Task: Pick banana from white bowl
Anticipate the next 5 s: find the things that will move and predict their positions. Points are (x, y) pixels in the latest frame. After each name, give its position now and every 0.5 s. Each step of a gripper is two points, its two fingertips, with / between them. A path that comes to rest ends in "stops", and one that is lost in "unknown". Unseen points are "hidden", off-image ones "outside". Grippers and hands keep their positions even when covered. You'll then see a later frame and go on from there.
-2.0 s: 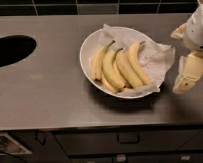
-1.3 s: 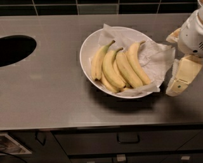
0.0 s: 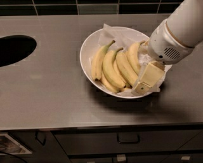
robot gripper: (134, 93)/(140, 51) (135, 95)/(142, 48) (133, 91)/(145, 52) (129, 89)/(141, 57) (126, 86)/(138, 62) (124, 87)/(136, 65) (124, 85)/(136, 66) (125, 86)/(138, 67) (126, 86)/(139, 69) (126, 87)/(140, 70) (127, 87)/(140, 71)

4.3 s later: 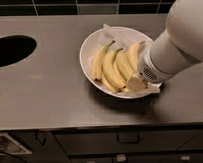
yellow banana: (128, 70) (128, 70) (128, 70) (128, 70) (128, 69) (128, 69) (128, 69) (129, 65) (131, 60) (134, 53) (134, 50)
robot gripper: (126, 87)/(140, 69) (127, 87)/(140, 71) (127, 87)/(141, 72) (128, 87)/(141, 74) (129, 87)/(140, 76) (129, 86)/(140, 76) (129, 85)/(140, 76) (132, 78)/(140, 70) (136, 70)/(142, 62) (141, 62)/(145, 54) (145, 54)/(147, 47)

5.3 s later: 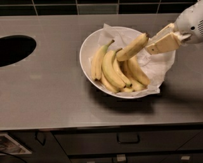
yellow banana: (133, 48) (133, 48) (133, 48) (133, 48) (132, 50) (131, 72) stops
robot gripper: (147, 50)/(147, 43) (147, 48)/(148, 42) (148, 48)/(148, 42) (148, 48)/(148, 42) (147, 49)/(148, 43) (149, 58)/(152, 35) (150, 64)/(156, 32) (144, 69)/(154, 37) (138, 73)/(150, 42) (133, 75)/(145, 47) (131, 78)/(143, 51)

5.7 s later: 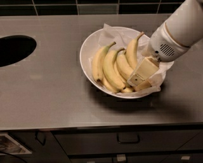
yellow banana: (132, 73) (132, 73) (132, 73) (132, 73) (132, 73) (132, 73) (132, 72) (133, 70) (137, 65) (140, 60) (142, 54)
robot gripper: (129, 83)/(142, 54) (128, 83)/(139, 58) (128, 82)/(138, 61) (127, 83)/(137, 62) (126, 85)/(137, 64) (127, 85)/(138, 67) (129, 84)/(138, 71) (131, 81)/(139, 70) (138, 74)/(143, 62) (143, 66)/(147, 53) (146, 59)/(151, 44)

